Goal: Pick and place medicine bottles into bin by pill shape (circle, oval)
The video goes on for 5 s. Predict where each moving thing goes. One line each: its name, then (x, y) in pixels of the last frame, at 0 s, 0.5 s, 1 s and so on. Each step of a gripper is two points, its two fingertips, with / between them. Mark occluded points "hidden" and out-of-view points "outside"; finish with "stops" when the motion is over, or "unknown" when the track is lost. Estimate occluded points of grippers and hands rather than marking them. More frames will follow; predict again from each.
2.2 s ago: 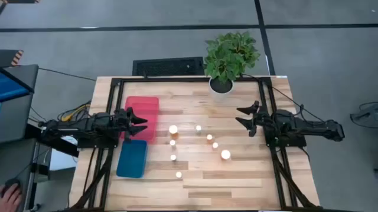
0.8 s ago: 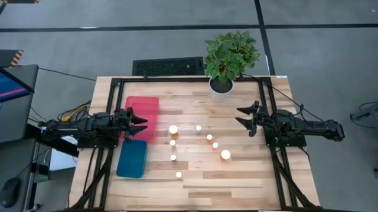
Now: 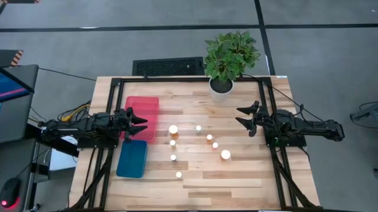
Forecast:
robot's left gripper: (148, 121)/(148, 127) (147, 118)/(147, 121) (146, 114)/(146, 115) (145, 111)/(145, 112) (145, 113)/(141, 115) (149, 102)/(148, 109) (174, 112)/(177, 123) (176, 119)/(178, 129) (174, 122)/(176, 133) stops
robot's right gripper: (236, 118)/(237, 109) (236, 118)/(237, 109) (237, 113)/(237, 110) (237, 112)/(237, 109) (239, 109)/(238, 108) (241, 108)/(239, 106) (239, 109)/(239, 107) stops

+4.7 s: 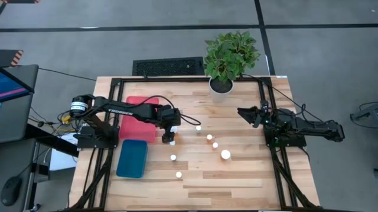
large orange pill bottle: (174, 132) (174, 132) (174, 132) (174, 132) (176, 129) (170, 103) hidden hidden hidden (138, 106) (138, 107)
robot's left gripper: (173, 121)/(174, 133) (174, 122)/(175, 134) (174, 125)/(174, 137) (174, 126)/(174, 134) (174, 124)/(175, 131) (170, 100)/(174, 107) (134, 93)/(142, 97) (131, 103)/(139, 106) (133, 104)/(141, 107) (134, 104)/(142, 107) (134, 100)/(144, 104)

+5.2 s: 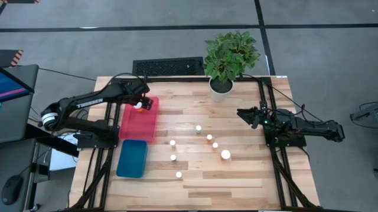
small yellow pill bottle: (173, 144) (173, 144) (173, 144) (173, 144) (173, 144) (173, 144) (173, 144) (171, 144) (158, 141) (144, 140) (129, 145)
robot's left gripper: (136, 98)/(147, 102) (164, 110)/(168, 120) (174, 128)/(175, 141) (176, 134)/(177, 146) (174, 135)/(174, 147) (174, 137)/(174, 147) (174, 137)/(174, 147) (174, 140)/(174, 145) (172, 137)/(173, 141) (140, 139)/(142, 143) (128, 144)/(130, 148)

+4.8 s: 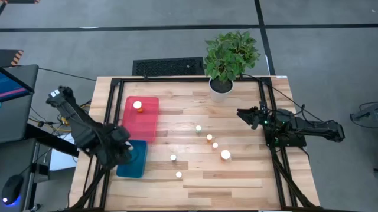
robot's left gripper: (128, 142)/(130, 146) (128, 145)/(131, 148) (129, 147)/(132, 150) (128, 147)/(131, 150) (127, 147)/(133, 154) (132, 147)/(138, 156) (159, 135)/(163, 146) (174, 144)/(175, 155) (175, 150)/(175, 160) stops

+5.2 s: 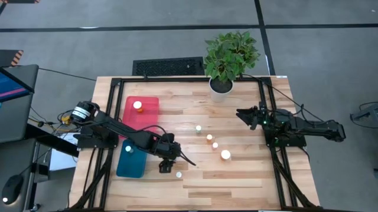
small greyish pill bottle: (174, 158) (174, 158) hidden (152, 117) hidden hidden hidden hidden hidden hidden hidden
robot's left gripper: (176, 152)/(175, 162) (175, 155)/(174, 160) (171, 144)/(172, 149) (145, 109)/(149, 113) (148, 99)/(152, 102) (150, 105)/(153, 107) (148, 107)/(151, 109) (148, 107)/(153, 110) (147, 105)/(154, 109) (147, 97)/(155, 102) (169, 111)/(172, 118)

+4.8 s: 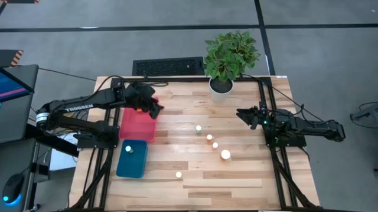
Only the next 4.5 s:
small orange pill bottle: (210, 139) (210, 139) (210, 139) (210, 139) (210, 139) (210, 139) (210, 139) (207, 135) (202, 127) (198, 120)
robot's left gripper: (159, 103)/(164, 108) (185, 116)/(188, 125) (208, 119)/(211, 129) (211, 126)/(214, 136) (210, 130)/(213, 140) (210, 131)/(212, 140) (209, 131)/(211, 140) (209, 134)/(210, 140) (209, 135)/(210, 139) (205, 118)/(207, 122)

